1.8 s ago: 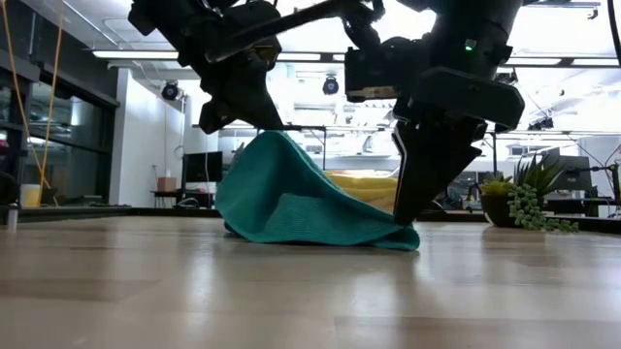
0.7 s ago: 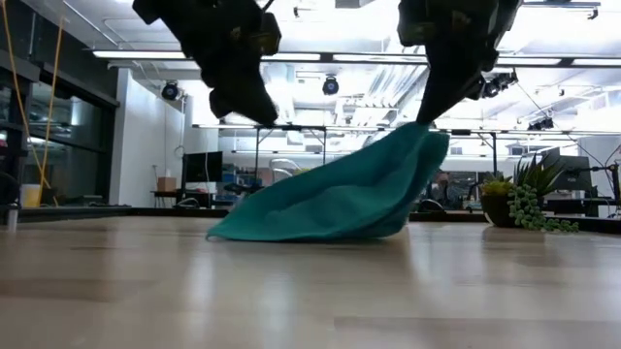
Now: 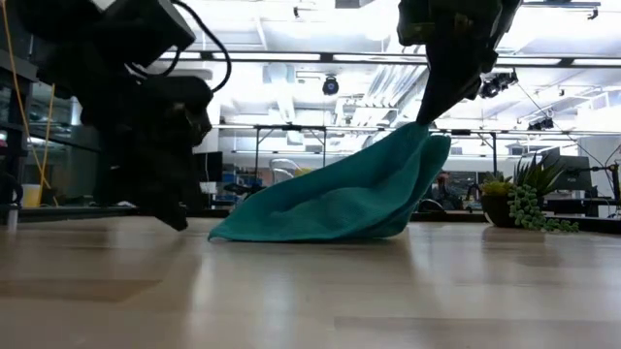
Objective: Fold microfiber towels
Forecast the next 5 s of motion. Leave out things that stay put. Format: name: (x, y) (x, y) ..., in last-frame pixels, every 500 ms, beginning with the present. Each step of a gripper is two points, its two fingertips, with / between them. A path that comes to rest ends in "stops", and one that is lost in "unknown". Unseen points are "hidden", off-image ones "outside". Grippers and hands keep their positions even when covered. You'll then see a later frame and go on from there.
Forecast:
teal microfiber towel: (347, 196) (347, 196) (348, 196) (345, 188) (326, 152) (312, 123) (319, 149) (330, 183) (341, 208) (345, 225) (347, 225)
robot's left gripper: (186, 226)/(202, 211) (226, 245)/(246, 229) (207, 241)/(215, 233) (214, 221)/(214, 220) (203, 73)/(203, 73) (203, 40)/(203, 40) (168, 98)/(168, 98) (87, 166)/(87, 166) (211, 177)/(211, 177) (234, 191)/(234, 191) (243, 189)/(243, 189)
robot's right gripper: (420, 125)/(420, 125) (419, 126)/(419, 126) (419, 126)/(419, 126) (422, 118)/(422, 118) (432, 60)/(432, 60) (424, 23)/(424, 23) (465, 68)/(465, 68) (529, 96)/(529, 96) (466, 154)/(466, 154) (455, 185)/(455, 185) (449, 182)/(449, 182)

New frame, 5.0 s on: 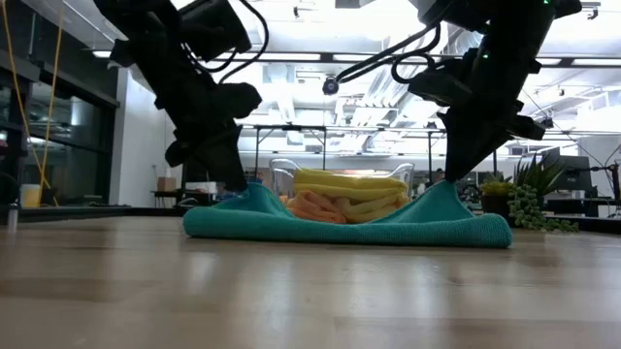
teal microfiber towel: (347, 225) (347, 218) (350, 215) (349, 226) (348, 229) (348, 229) (348, 229) (348, 229) (348, 229) (382, 229) (522, 228)
robot's left gripper: (243, 189)/(243, 189) (241, 186)/(241, 186) (241, 194)/(241, 194) (242, 192)/(245, 192) (235, 172)/(242, 171) (249, 75)/(249, 59) outside outside (220, 2)/outside (220, 8)/outside (221, 11)/outside
robot's right gripper: (449, 182)/(449, 182) (452, 180)/(452, 180) (461, 181)/(461, 181) (457, 180)/(460, 181) (465, 169)/(486, 170) (502, 179)/(521, 192) (470, 170)/(493, 191) (447, 217)/(476, 226) (438, 238)/(470, 243) (493, 250)/(496, 250) (612, 222)/(613, 222)

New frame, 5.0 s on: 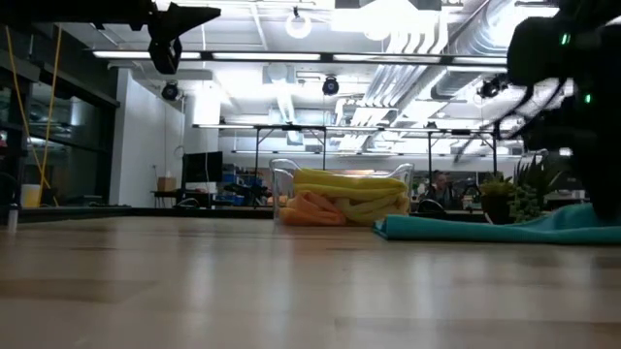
teal microfiber towel: (522, 228) (497, 207) (456, 209) (415, 208) (373, 223) (373, 224) (373, 224) (373, 224) (373, 224) (370, 224) (399, 223)
robot's right gripper: (612, 222)/(613, 222) (515, 161)/(515, 161) (441, 170)/(441, 170) (403, 166)/(404, 167) (327, 99)/(342, 129) (358, 107)/(380, 129) (420, 182)/(451, 196) (411, 215)/(443, 226) (405, 226)/(438, 238) (404, 228)/(430, 238) (435, 227)/(436, 227)

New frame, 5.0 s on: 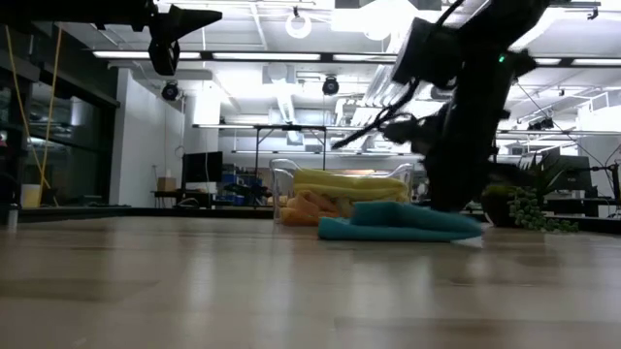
teal microfiber towel: (399, 223) (435, 172) (353, 76) (328, 114) (322, 148) (341, 167) (351, 171) stops
robot's right gripper: (435, 227)/(436, 227) (440, 130)/(440, 130) (373, 39)/(373, 39) (315, 75)/(315, 75) (352, 160)/(352, 160) (351, 146)/(351, 146) (374, 174)/(374, 174) (384, 168)/(397, 172) (355, 151)/(360, 153) (354, 186)/(356, 187) (354, 101)/(355, 101)

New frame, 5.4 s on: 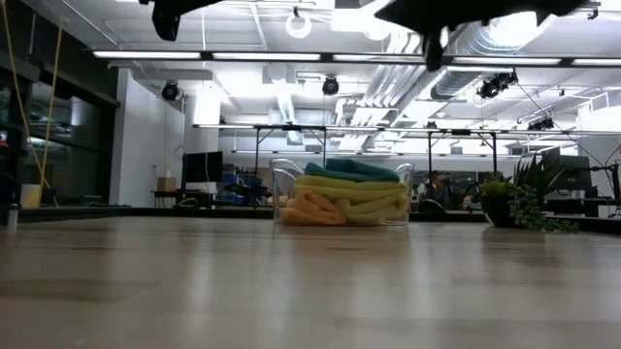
light green microfiber towel: hidden hidden hidden hidden hidden hidden hidden (21, 150) (148, 137) (261, 142) (218, 202)
robot's left gripper: outside (229, 1)/outside (205, 11)/outside outside outside outside outside outside (176, 60)/(176, 60) (244, 8)/(244, 8) (202, 143)/(202, 143)
robot's right gripper: (369, 21)/(369, 22) outside outside outside (394, 6)/(394, 6) (394, 8)/(394, 8) (394, 10)/(394, 10) (395, 16)/(395, 16) (395, 18)/(395, 18) (395, 24)/(395, 24) (395, 70)/(396, 81)

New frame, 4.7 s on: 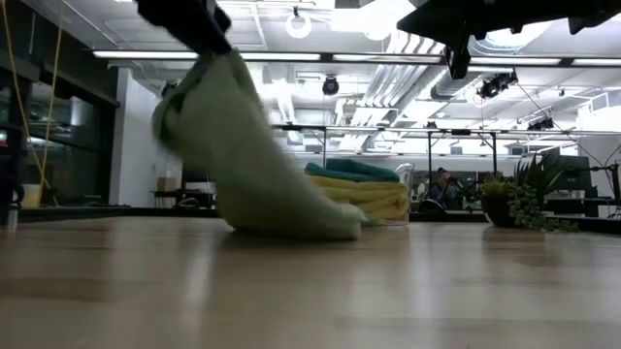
light green microfiber towel: (247, 160) (210, 217) (214, 219) (215, 220) (215, 218) (255, 203) (289, 190) (287, 202) stops
robot's left gripper: (230, 51)/(230, 51) (192, 192)/(192, 192) (206, 199)/(206, 199) (212, 198)/(212, 198) (213, 198)/(213, 198) (234, 118)/(234, 118) (216, 174)/(216, 174) (209, 195)/(207, 196) (203, 168)/(199, 170) (187, 168)/(185, 169) (208, 148)/(207, 149)
robot's right gripper: (394, 26)/(394, 27) (385, 102)/(386, 120) (317, 181)/(320, 189) (304, 199)/(307, 208) (312, 202)/(312, 202) (372, 101)/(372, 101) (394, 111)/(394, 111) (390, 136)/(390, 136) stops

